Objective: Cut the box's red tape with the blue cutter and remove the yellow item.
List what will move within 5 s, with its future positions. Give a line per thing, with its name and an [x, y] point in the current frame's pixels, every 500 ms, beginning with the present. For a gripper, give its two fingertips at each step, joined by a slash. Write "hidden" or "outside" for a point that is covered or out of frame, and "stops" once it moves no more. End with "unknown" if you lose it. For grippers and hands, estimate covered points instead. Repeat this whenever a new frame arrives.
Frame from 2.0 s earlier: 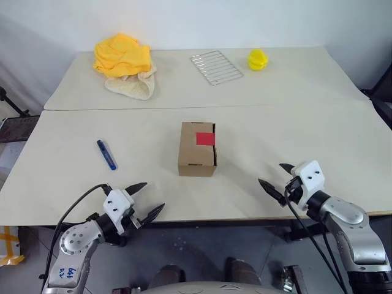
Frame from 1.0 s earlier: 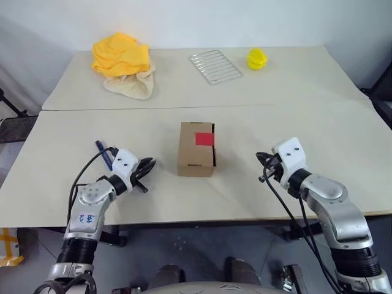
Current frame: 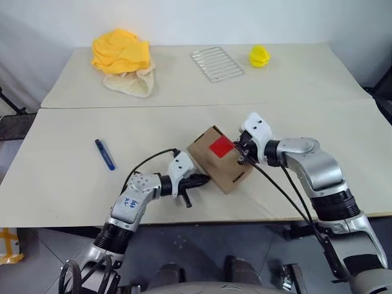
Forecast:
cardboard box with red tape: [221, 159] [237, 162] [239, 159] [240, 160] [242, 162] stops
left gripper: [209, 178]/[209, 179] [227, 182]/[227, 184] [189, 166]/[189, 168] [198, 143]/[198, 146] [209, 149]/[209, 154] [207, 151]/[208, 155] [193, 147]/[199, 154] [152, 144]/[169, 157] [125, 149]/[142, 154] [97, 153]/[116, 151] [93, 156]/[110, 150]
right gripper: [233, 145]/[235, 143] [249, 147]/[251, 145] [292, 135]/[294, 133] [272, 177]/[274, 175] [266, 179]/[268, 178] [271, 183]/[273, 181] [284, 184]/[290, 178] [277, 160]/[299, 140] [263, 154]/[279, 131] [250, 148]/[260, 122] [247, 143]/[257, 117]

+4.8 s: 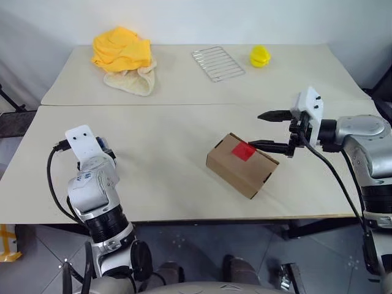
blue cutter: [107, 153] hidden hidden hidden [103, 154] [117, 163] [151, 184] [171, 196] [173, 195] stops
left gripper: [91, 154]/[108, 148] [96, 158]/[112, 152] [100, 157]/[113, 153] [100, 154]/[108, 151] [99, 151]/[104, 149] [110, 159]/[114, 159] [143, 181]/[145, 184] [163, 193]/[163, 198] [165, 193]/[165, 198] stops
right gripper: [247, 143]/[257, 117] [247, 144]/[256, 118] [247, 145]/[256, 119] [247, 144]/[256, 118] [248, 144]/[257, 118] [239, 150]/[246, 129] [215, 166]/[219, 157] [194, 184]/[195, 182] [189, 194]/[190, 191] [184, 197]/[185, 195] [187, 198]/[187, 195]

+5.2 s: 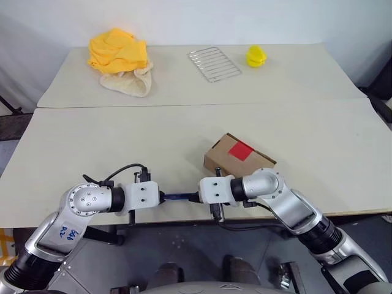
blue cutter: [175, 197] [175, 197] [175, 197] [175, 196] [176, 192] [172, 148] [183, 124] [189, 121] [189, 121] [192, 116] [202, 101]
left gripper: [167, 195]/[167, 199] [167, 195]/[167, 199] [167, 195]/[167, 199] [167, 194]/[167, 198] [168, 191]/[168, 196] [163, 149]/[165, 154] [168, 126]/[171, 130] [175, 123]/[178, 128] [176, 122]/[179, 127] [175, 119]/[179, 125] [151, 113]/[166, 135]
right gripper: [187, 198]/[188, 195] [187, 197]/[187, 194] [186, 197]/[186, 194] [164, 197]/[164, 195] [179, 183]/[181, 181] [215, 150]/[221, 134] [195, 123]/[206, 110] [187, 126]/[198, 114] [184, 124]/[196, 111] [190, 120]/[197, 112] [206, 104]/[213, 96]

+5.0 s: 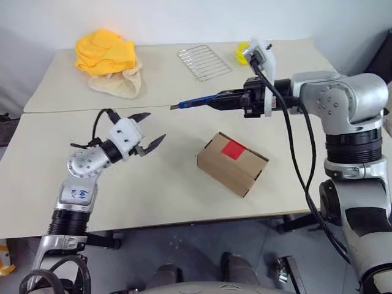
cardboard box with red tape: [232, 165] [234, 165] [237, 165] [239, 165] [241, 166] [242, 166] [244, 167] [244, 168] [248, 168] stops
blue cutter: [202, 101] [250, 97] [261, 107] [259, 124] [260, 134] [262, 137] [265, 141] [267, 143] [280, 150] [298, 147] [321, 126]
left gripper: [151, 113]/[166, 135] [200, 129]/[209, 149] [218, 142]/[223, 153] [220, 153]/[222, 158] [222, 159]/[222, 162] [224, 158]/[225, 161] [226, 157]/[227, 160] [230, 156]/[230, 159] [233, 157]/[234, 159] stops
right gripper: [206, 104]/[213, 96] [252, 101]/[262, 94] [264, 111]/[273, 104] [261, 127]/[269, 120] [262, 137]/[269, 131] [265, 141]/[272, 134] [268, 144]/[274, 137] [270, 147]/[277, 140] [284, 158]/[293, 148] [303, 155]/[313, 144] [328, 135]/[340, 126]

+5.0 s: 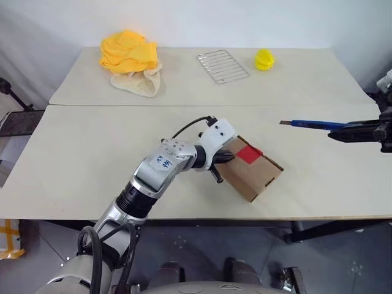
cardboard box with red tape: [248, 168] [246, 167] [238, 164] [241, 164] [240, 166] [243, 171] [249, 171] stops
blue cutter: [321, 126] [311, 154] [298, 162] stops
left gripper: [233, 154]/[234, 157] [232, 153]/[232, 156] [214, 137]/[215, 140] [196, 168]/[197, 170] [216, 172]/[217, 175] [218, 169]/[218, 171] [223, 170]/[224, 172] [225, 160]/[229, 164] [233, 149]/[240, 157] [239, 143]/[248, 152] [238, 149]/[244, 156]
right gripper: [328, 135]/[340, 126] [309, 162]/[315, 159] [311, 154]/[336, 149] [271, 140]/[274, 136] [257, 159]/[259, 156] [262, 170]/[263, 167] [268, 168]/[269, 165] [265, 166]/[274, 159] [259, 164]/[277, 152] [258, 163]/[281, 149] [259, 167]/[283, 154]

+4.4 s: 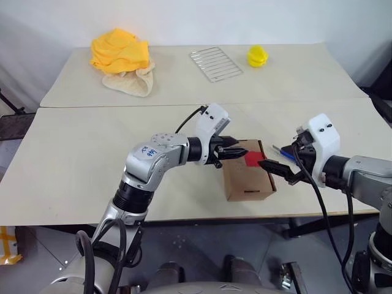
cardboard box with red tape: [249, 171] [249, 171] [249, 171] [249, 171] [249, 171] [249, 171] [249, 171] [251, 171] [254, 172] stops
left gripper: [239, 142]/[249, 151] [238, 148]/[245, 155] [238, 154]/[242, 159] [239, 160]/[240, 163] [241, 162]/[242, 165] [241, 163]/[243, 165] [242, 163]/[243, 165] [243, 164]/[244, 166] [240, 166]/[241, 169] [241, 168]/[242, 170] [244, 167]/[246, 169]
right gripper: [258, 162]/[281, 148] [259, 166]/[282, 153] [260, 171]/[284, 159] [262, 175]/[286, 164] [267, 167]/[290, 160] [268, 156]/[291, 150] [263, 159]/[286, 154] [268, 174]/[287, 168] [277, 182]/[300, 174] [288, 185]/[309, 175] [277, 173]/[289, 170]

